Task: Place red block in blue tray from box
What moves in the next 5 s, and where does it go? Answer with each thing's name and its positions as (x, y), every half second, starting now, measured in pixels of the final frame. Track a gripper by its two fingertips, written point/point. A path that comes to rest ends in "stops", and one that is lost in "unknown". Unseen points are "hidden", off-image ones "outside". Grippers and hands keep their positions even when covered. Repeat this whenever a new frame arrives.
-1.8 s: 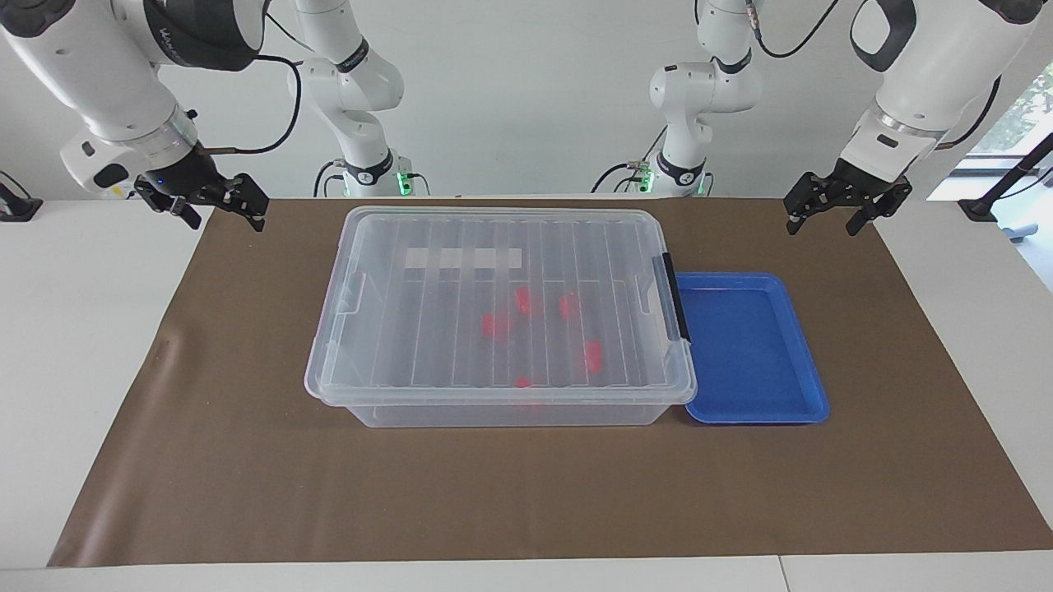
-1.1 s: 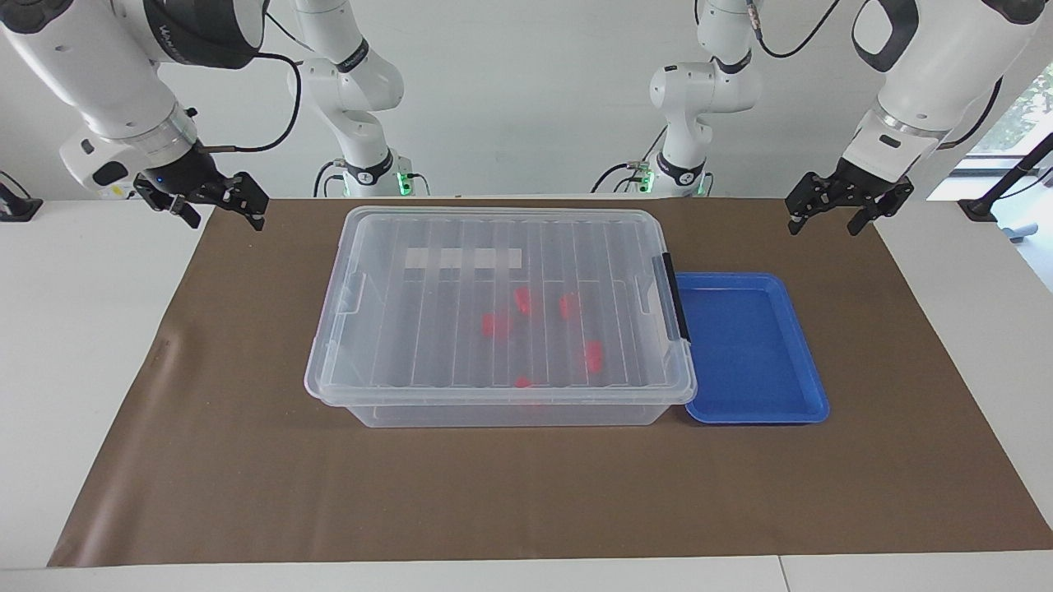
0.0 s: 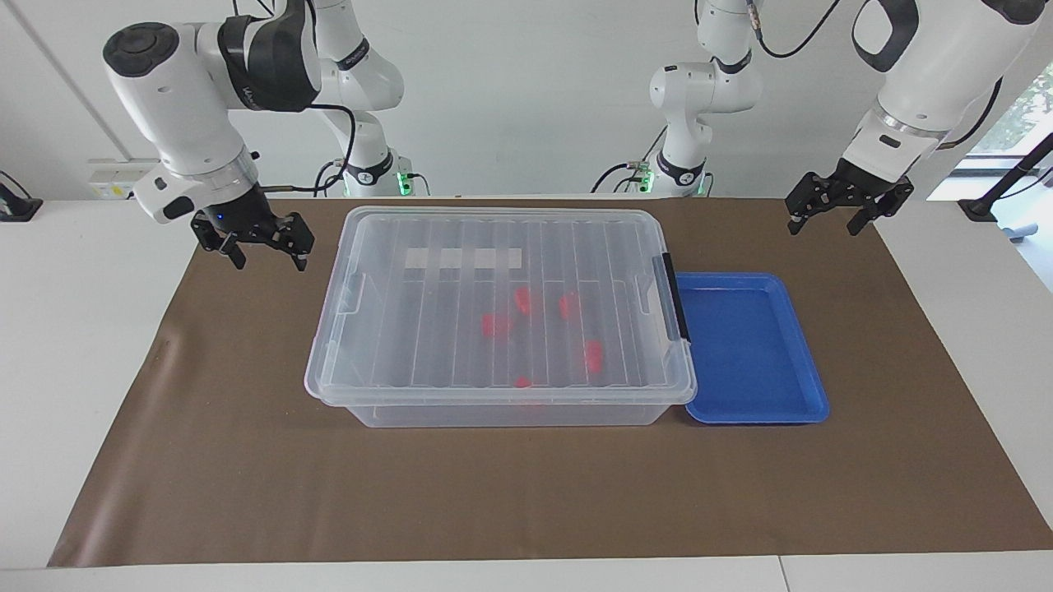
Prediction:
clear plastic box lid: (502, 301) (502, 301) (502, 301) (498, 301) (483, 300) (451, 299) (427, 298) (394, 296) (378, 296) (372, 296) (367, 296)
robot's left gripper: (797, 229)/(852, 230) (797, 229)/(852, 230) (797, 229)/(852, 230) (795, 229)/(850, 229) (796, 228)/(851, 229) (796, 228)/(851, 229) (797, 229)/(851, 229) (796, 229)/(851, 229) (783, 229)/(839, 231) (708, 234)/(764, 237) (627, 256)/(680, 259)
robot's right gripper: (244, 265)/(301, 267) (273, 292)/(327, 294) (296, 303)/(349, 305) (296, 303)/(347, 306) (272, 307)/(324, 307) (241, 308)/(293, 305) (215, 309)/(269, 304) (185, 306)/(240, 299) (170, 303)/(225, 296) (164, 302)/(219, 294) (159, 302)/(215, 293)

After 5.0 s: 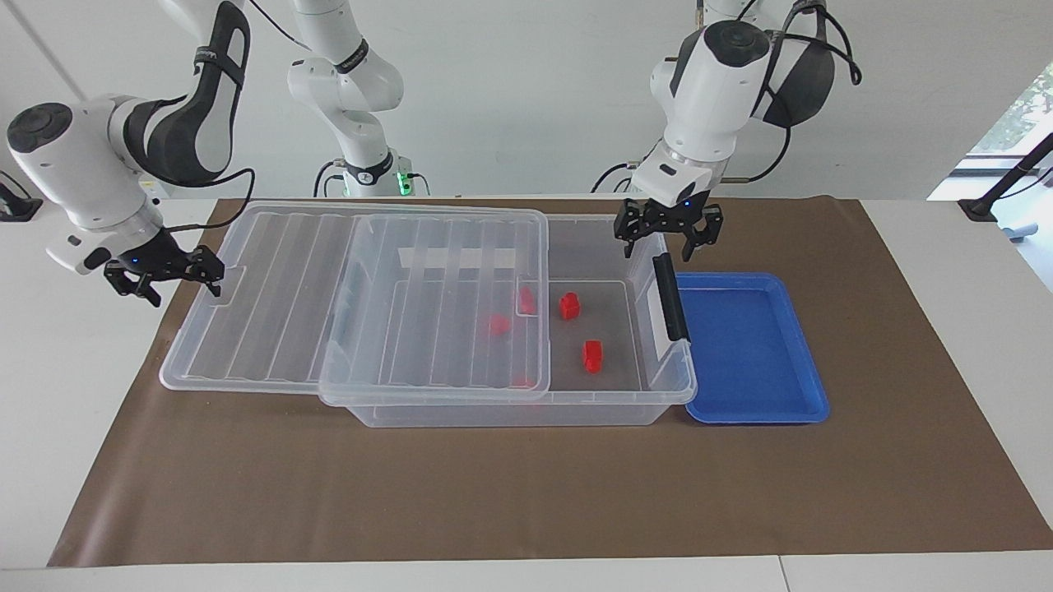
red block: (592, 355) (592, 355) (592, 355) (592, 355) (596, 354) (614, 326) (664, 290) (729, 303) (754, 329) (748, 344) (740, 354)
robot's left gripper: (631, 254)/(684, 257) (589, 302)/(639, 305) (583, 328)/(629, 330) (572, 350)/(615, 352) (583, 355)/(601, 356) (601, 328)/(618, 328) (651, 285)/(669, 283) (716, 300)/(733, 298) (746, 326)/(762, 325) (730, 353)/(748, 353) (721, 343)/(765, 343)
robot's right gripper: (159, 302)/(215, 293) (156, 301)/(211, 293) (153, 301)/(209, 292) (146, 301)/(203, 292) (150, 294)/(210, 283) (164, 271)/(224, 265) (175, 273)/(194, 272) (159, 280)/(159, 280) (165, 289)/(165, 289) (185, 295)/(185, 295) (204, 299)/(204, 299)

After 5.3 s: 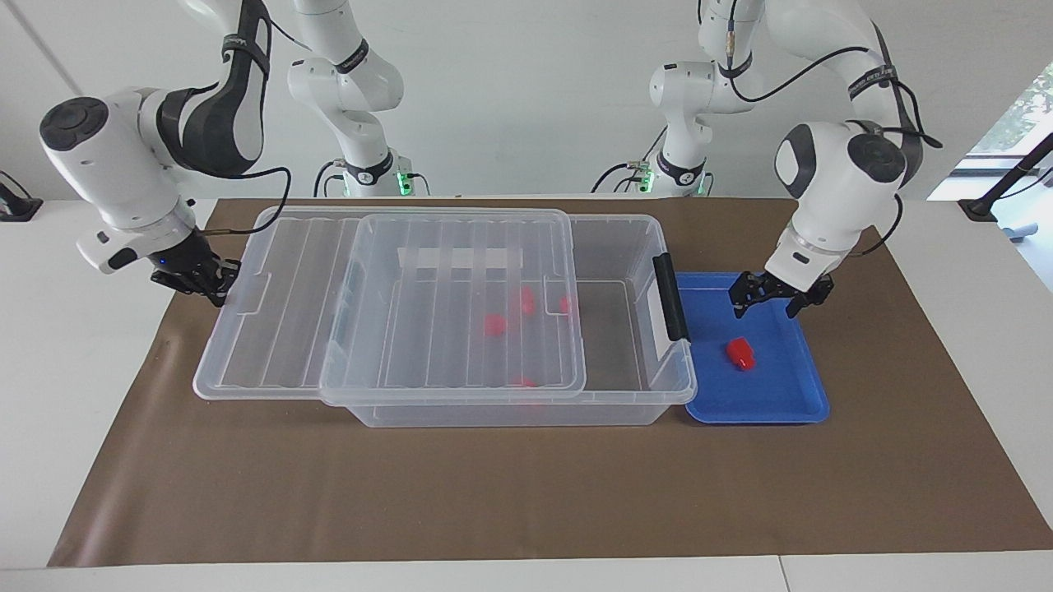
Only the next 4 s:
clear plastic box lid: (398, 299) (425, 301) (457, 301) (482, 301) (497, 301) stops
robot's left gripper: (741, 315)/(789, 315) (772, 272)/(826, 272) (807, 258)/(862, 257) (805, 256)/(860, 255) (804, 250)/(859, 250) (796, 244)/(851, 245) (791, 235)/(847, 236) stops
robot's right gripper: (220, 303)/(221, 302) (246, 306)/(247, 306) (278, 307)/(279, 307) (303, 306)/(303, 306) (319, 305)/(319, 305) (317, 300)/(318, 300) (260, 263)/(279, 266) (200, 223)/(259, 229) (195, 226)/(253, 232)

